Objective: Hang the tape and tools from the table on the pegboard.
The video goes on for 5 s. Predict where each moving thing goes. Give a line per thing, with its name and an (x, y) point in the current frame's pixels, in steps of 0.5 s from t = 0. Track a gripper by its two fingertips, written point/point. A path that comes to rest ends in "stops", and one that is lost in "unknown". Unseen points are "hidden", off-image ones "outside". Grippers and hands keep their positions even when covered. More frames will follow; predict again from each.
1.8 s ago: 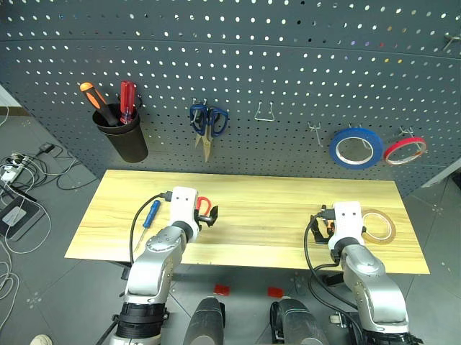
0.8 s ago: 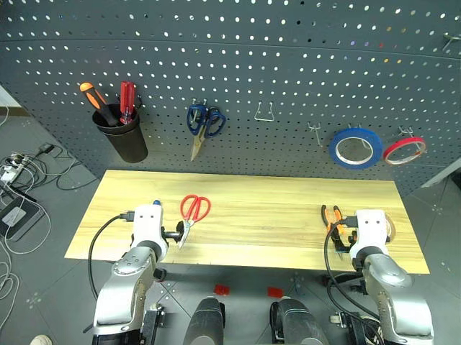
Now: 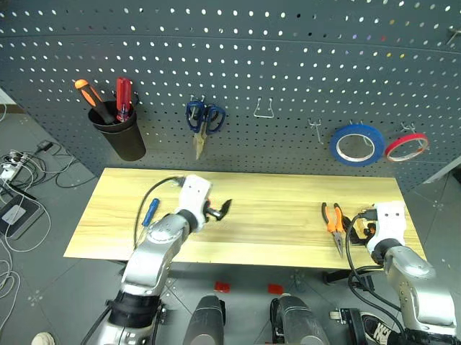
yellow tape roll: (377, 224) (376, 207) (377, 198) (379, 196) (380, 196) (380, 196) (377, 199) (366, 188) (351, 166) (336, 144) (325, 140)
orange-handled pliers: (334, 227) (334, 212) (335, 198) (340, 192) (343, 190) (344, 189) (344, 189) (343, 194) (342, 203) (340, 211) (339, 212)
red-handled scissors: hidden (179, 202) (177, 199) (177, 197) (177, 196) (176, 196) (176, 196) (179, 199) (186, 204) (192, 208) (192, 209)
blue-handled screwdriver: (147, 221) (135, 216) (127, 211) (127, 208) (126, 208) (125, 208) (125, 208) (130, 210) (139, 212) (147, 214) (148, 216)
left gripper: (197, 191)/(232, 200) (268, 185)/(286, 208) (307, 182)/(315, 212) (311, 179)/(317, 211) (311, 178)/(316, 209) (312, 176)/(318, 208) (314, 174)/(320, 207) (303, 168)/(314, 200) (284, 160)/(302, 187) (264, 151)/(289, 175) (259, 162)/(284, 185)
right gripper: (344, 217)/(373, 215) (342, 211)/(371, 204) (343, 200)/(372, 194) (351, 196)/(378, 191) (358, 196)/(382, 193) (362, 193)/(378, 191) (361, 196)/(370, 193) (349, 190)/(357, 187) (331, 176)/(339, 172) (313, 162)/(321, 156) (310, 180)/(323, 172)

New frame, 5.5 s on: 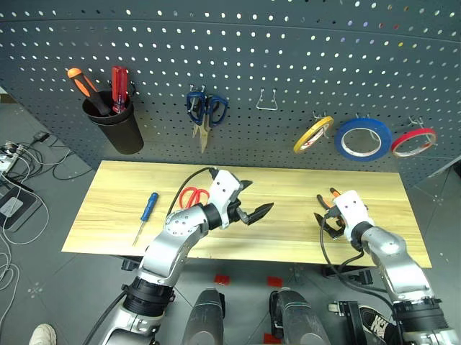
yellow tape roll: (313, 134) (318, 124) (321, 119) (323, 118) (322, 123) (324, 132) (327, 137) (327, 137) (328, 137) (325, 135) (326, 130)
orange-handled pliers: (339, 210) (343, 203) (345, 200) (345, 200) (308, 186) (278, 118) (274, 65) (277, 78) (278, 94) (277, 91) (277, 83)
red-handled scissors: (189, 209) (188, 203) (187, 200) (187, 199) (189, 203) (194, 208) (197, 211) (198, 210) (198, 210) (196, 208) (194, 204)
blue-handled screwdriver: (145, 217) (141, 212) (139, 209) (138, 208) (140, 211) hidden hidden hidden hidden hidden (146, 210)
left gripper: (253, 182)/(274, 203) (253, 187)/(273, 209) (256, 187)/(276, 210) (257, 185)/(277, 209) (241, 187)/(263, 211) (228, 156)/(255, 177) (228, 121)/(259, 139) (233, 117)/(263, 135) (233, 125)/(264, 141) (189, 171)/(224, 177) (163, 202)/(197, 203)
right gripper: (314, 213)/(334, 201) (327, 205)/(346, 192) (332, 199)/(347, 188) (333, 199)/(346, 189) (295, 188)/(311, 174) (263, 125)/(287, 107) (258, 72)/(287, 56) (260, 82)/(291, 68) (260, 114)/(293, 101) (251, 178)/(273, 153) (245, 219)/(258, 187)

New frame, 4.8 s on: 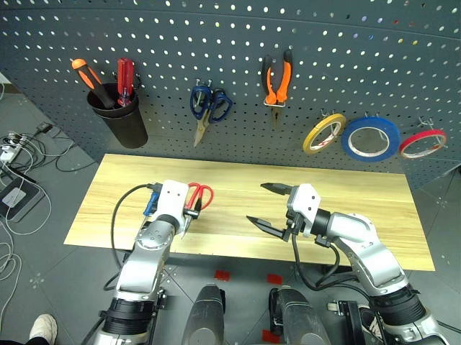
yellow tape roll: (324, 134) (329, 125) (326, 123) (326, 122) (326, 122) (326, 130) (327, 137) (327, 143) stops
orange-handled pliers: (276, 88) (279, 75) (274, 73) (273, 72) (273, 72) (276, 82) (280, 92) (282, 101) (281, 101) stops
red-handled scissors: (194, 207) (192, 201) (190, 200) (190, 198) (189, 188) (186, 166) (182, 144) (192, 128) (204, 130) (216, 133) (218, 134)
blue-handled screwdriver: (148, 213) (143, 207) (140, 208) (139, 208) (139, 208) hidden hidden hidden hidden (153, 217) (152, 217)
left gripper: (163, 198)/(200, 199) (164, 208)/(193, 210) (171, 205)/(198, 206) (178, 203)/(194, 205) (183, 196)/(191, 198) (179, 174)/(188, 176) (175, 153)/(185, 155) (184, 136)/(194, 139) (196, 138)/(206, 141) (208, 140)/(217, 143) (206, 145)/(222, 150)
right gripper: (246, 216)/(261, 185) (243, 222)/(255, 191) (242, 221)/(255, 190) (240, 217)/(254, 187) (241, 211)/(256, 180) (244, 196)/(262, 166) (247, 182)/(269, 152) (249, 169)/(274, 139) (251, 170)/(277, 141) (253, 171)/(279, 142) (254, 172)/(280, 143)

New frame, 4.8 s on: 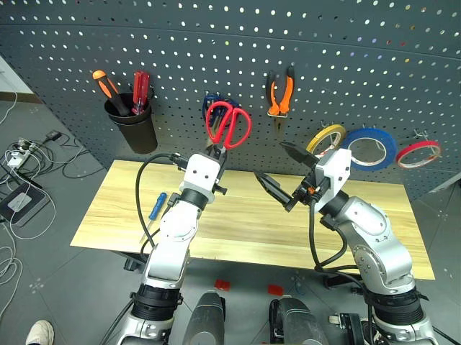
yellow tape roll: (325, 143) (322, 142) (320, 142) (324, 133) (335, 112) (335, 110) (335, 111) (337, 121) (339, 132) (337, 133) (336, 135)
orange-handled pliers: (279, 101) (276, 101) (273, 101) (276, 88) (279, 56) (277, 53) (278, 54) (284, 69) (290, 84) (288, 86) (287, 88)
red-handled scissors: (223, 137) (211, 129) (209, 128) (207, 119) (193, 94) (192, 92) (195, 93) (206, 102) (216, 111) (215, 111) (213, 114)
blue-handled screwdriver: (153, 217) (151, 218) (148, 219) (148, 212) (138, 200) (141, 200) (149, 198) hidden hidden (112, 75) hidden
left gripper: (215, 144)/(224, 147) (192, 145)/(218, 155) (170, 182)/(208, 188) (114, 206)/(154, 208) (124, 194)/(160, 198) (135, 190)/(154, 192) (143, 170)/(151, 172) (113, 97)/(123, 98) (84, 25)/(95, 25) (99, 54)/(111, 54) (87, 57)/(142, 52)
right gripper: (254, 172)/(279, 142) (255, 172)/(281, 145) (253, 178)/(278, 151) (229, 211)/(246, 178) (217, 216)/(233, 184) (218, 205)/(235, 177) (221, 190)/(242, 162) (223, 160)/(248, 137) (224, 131)/(254, 112) (227, 134)/(257, 115) (230, 136)/(259, 117)

